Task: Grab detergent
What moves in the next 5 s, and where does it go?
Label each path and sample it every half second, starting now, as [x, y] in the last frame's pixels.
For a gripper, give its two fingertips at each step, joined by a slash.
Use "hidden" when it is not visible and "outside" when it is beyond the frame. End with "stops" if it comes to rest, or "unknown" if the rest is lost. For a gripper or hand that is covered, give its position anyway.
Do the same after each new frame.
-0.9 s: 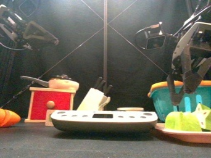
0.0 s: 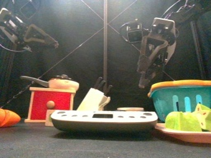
left gripper: [58, 44]/[56, 48] [58, 39]/[56, 42] [63, 48]/[62, 51] [65, 55]/[64, 59] [67, 56]/[65, 62] [61, 57]/[59, 63] [52, 61]/[50, 67] [51, 62]/[49, 68] [50, 62]/[49, 68] stops
right gripper: [140, 73]/[141, 87] [112, 57]/[117, 72] [111, 58]/[115, 72] [115, 69]/[118, 80] [105, 83]/[112, 91] [91, 95]/[105, 103] [85, 104]/[101, 111] [84, 110]/[101, 115] [83, 114]/[101, 118] [82, 113]/[100, 117] [82, 115]/[99, 118]

